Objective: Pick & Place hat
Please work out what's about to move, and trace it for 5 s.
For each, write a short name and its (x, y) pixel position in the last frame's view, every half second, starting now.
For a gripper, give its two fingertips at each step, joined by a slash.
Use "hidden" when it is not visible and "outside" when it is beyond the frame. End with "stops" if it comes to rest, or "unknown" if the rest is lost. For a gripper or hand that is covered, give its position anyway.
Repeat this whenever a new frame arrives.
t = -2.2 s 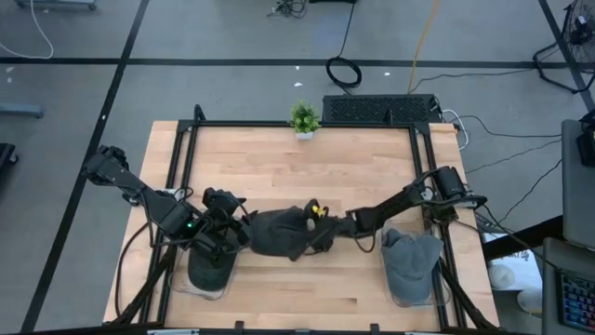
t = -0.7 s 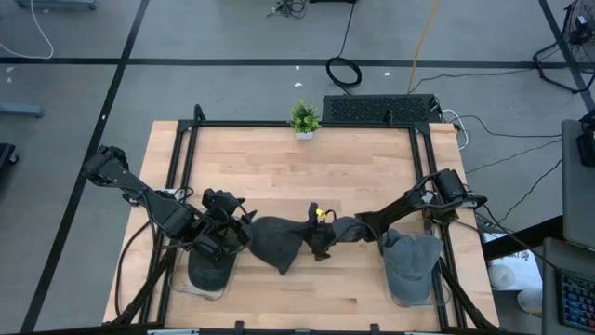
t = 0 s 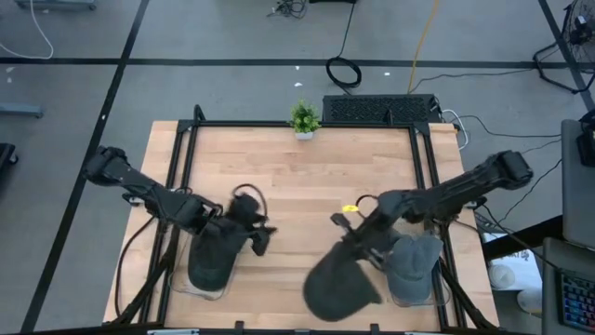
dark gray baseball cap: (339, 285) (353, 276) (348, 274) (345, 280) (342, 285) (342, 288) (334, 269) (330, 277) (322, 256) (299, 236) (251, 232)
robot's left gripper: (266, 217)/(275, 226) (303, 243)/(304, 249) (320, 259)/(318, 271) (323, 255)/(320, 268) (318, 267)/(315, 277) (317, 271)/(314, 280) (320, 261)/(317, 275) (317, 271)/(313, 281) (314, 274)/(314, 274) (293, 248)/(293, 249) (242, 246)/(243, 247)
robot's right gripper: (334, 267)/(334, 267) (357, 265)/(357, 265) (349, 262)/(349, 262) (345, 265)/(345, 265) (332, 253)/(332, 253) (330, 251)/(330, 251) (329, 252)/(329, 252) (328, 253)/(328, 253) (316, 238)/(313, 231) (342, 227)/(335, 200) (350, 227)/(342, 200)

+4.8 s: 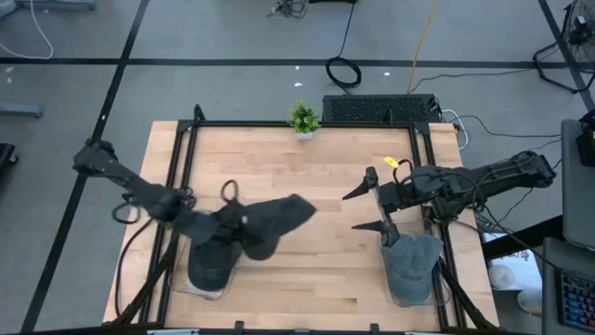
dark gray baseball cap: (271, 223) (219, 245) (214, 249) (214, 250) (213, 250) (213, 250) (213, 248) (213, 246) (212, 245) (210, 240) (207, 229)
robot's left gripper: (266, 241)/(266, 241) (209, 265)/(209, 265) (206, 274)/(206, 274) (207, 274)/(207, 277) (207, 273)/(205, 281) (202, 268)/(201, 272) (197, 260)/(195, 264) (202, 235)/(203, 235) (205, 230)/(206, 232) (208, 224)/(208, 227) (202, 211)/(198, 212)

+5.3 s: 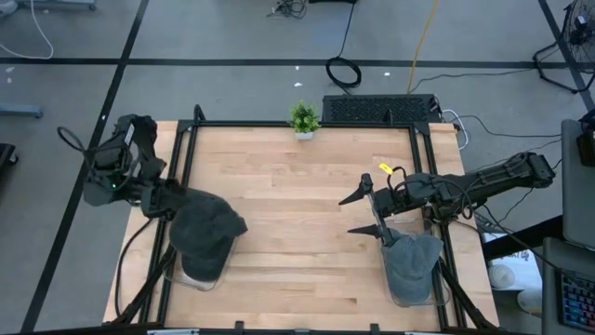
robot's left gripper: (199, 197)/(192, 204) (203, 222)/(200, 233) (197, 222)/(204, 231) (189, 225)/(199, 232) (183, 205)/(195, 213) (191, 184)/(195, 197) (195, 180)/(198, 195) (203, 203)/(215, 216) (198, 210)/(212, 219) (196, 213)/(210, 219) (193, 208)/(211, 218)

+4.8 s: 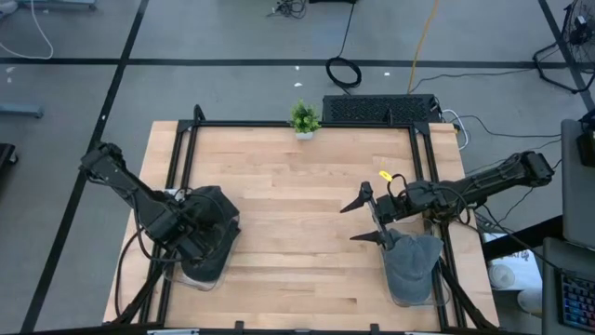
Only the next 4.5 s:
robot's left gripper: (195, 210)/(213, 220) (193, 210)/(207, 218) (207, 225)/(208, 225) (219, 217)/(224, 222) (229, 202)/(230, 212) (220, 197)/(220, 206) (217, 201)/(216, 210) (224, 209)/(223, 218) stops
robot's right gripper: (349, 237)/(340, 212) (349, 237)/(340, 212) (349, 236)/(340, 212) (349, 236)/(340, 211) (360, 228)/(352, 202) (377, 218)/(373, 193) (384, 214)/(379, 191) (378, 216)/(374, 193) (375, 223)/(371, 201) (378, 230)/(370, 208)

